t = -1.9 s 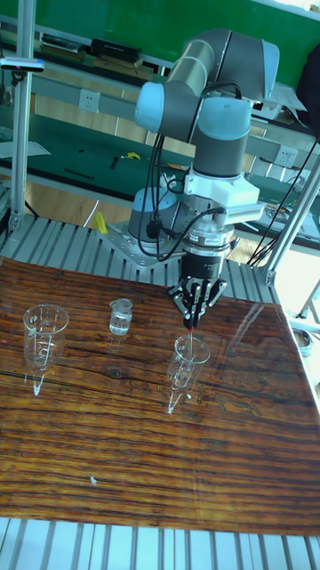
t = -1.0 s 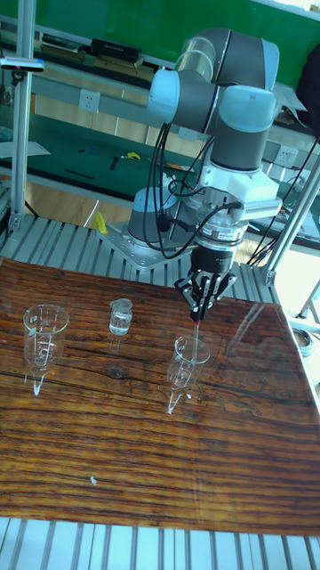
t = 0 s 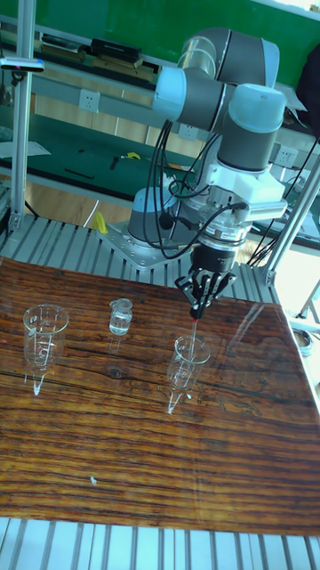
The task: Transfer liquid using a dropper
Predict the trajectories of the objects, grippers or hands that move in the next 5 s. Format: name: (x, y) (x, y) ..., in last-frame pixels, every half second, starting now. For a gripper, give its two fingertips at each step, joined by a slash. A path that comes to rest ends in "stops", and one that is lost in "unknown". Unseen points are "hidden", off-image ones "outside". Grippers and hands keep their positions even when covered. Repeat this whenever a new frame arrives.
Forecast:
glass dropper with red bulb: (193, 338) (195, 336) (196, 334) (197, 333) (197, 331) (197, 330) (197, 326) (198, 320) (198, 315) (199, 313) (201, 311)
black two-finger gripper: (193, 317)/(199, 318) (194, 315)/(201, 316) (196, 313)/(203, 314) (197, 311)/(204, 313) (198, 309)/(205, 311) (199, 308)/(205, 310) (200, 304)/(206, 306) (201, 296)/(208, 299) (203, 291)/(209, 294) (204, 288)/(211, 291) (206, 286)/(212, 289)

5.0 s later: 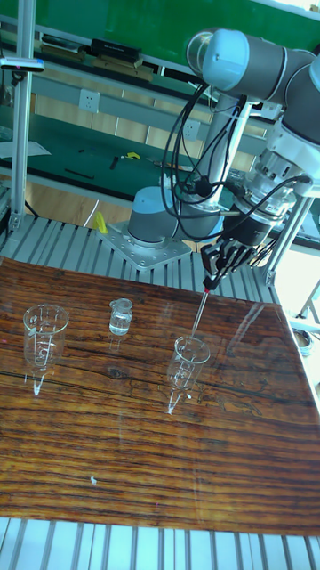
glass dropper with red bulb: (201, 311) (205, 312) (182, 309) (163, 307) (158, 307) (152, 308) (124, 295) (93, 282) (67, 281) (48, 282) (53, 287)
black two-finger gripper: (206, 286)/(212, 289) (209, 288)/(215, 291) (187, 284)/(193, 288) (170, 282)/(175, 286) (163, 283)/(169, 286) (157, 283)/(163, 287) (130, 271)/(136, 275) (100, 258)/(106, 262) (76, 258)/(81, 263) (57, 259)/(62, 264) (61, 264)/(65, 270)

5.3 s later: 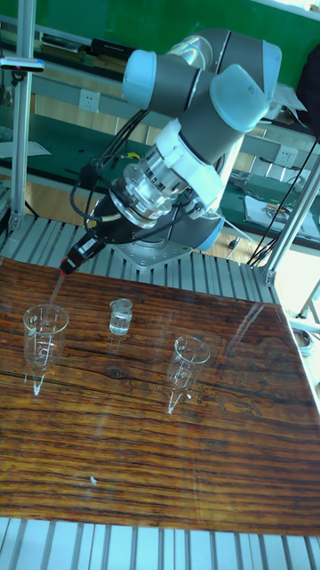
glass dropper with red bulb: (56, 291) (54, 301) (52, 308) (51, 312) (51, 316) (50, 319) (49, 323) (48, 327) (51, 332) (53, 329) (53, 324)
black two-finger gripper: (62, 268)/(66, 273) (58, 279)/(62, 285) (56, 286)/(60, 292) (55, 291)/(59, 296) (54, 295)/(59, 300) (53, 298)/(58, 304) (51, 302)/(56, 307) (50, 306)/(55, 312) (49, 312)/(54, 317) (71, 305)/(75, 309) (98, 295)/(103, 299)

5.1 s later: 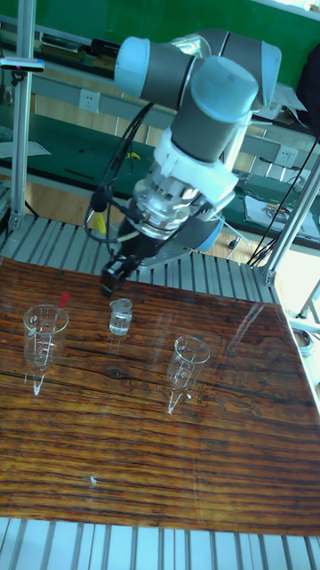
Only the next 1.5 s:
black two-finger gripper: (103, 293)/(108, 297) (150, 313)/(154, 315) (171, 328)/(176, 329) (188, 340)/(193, 341)

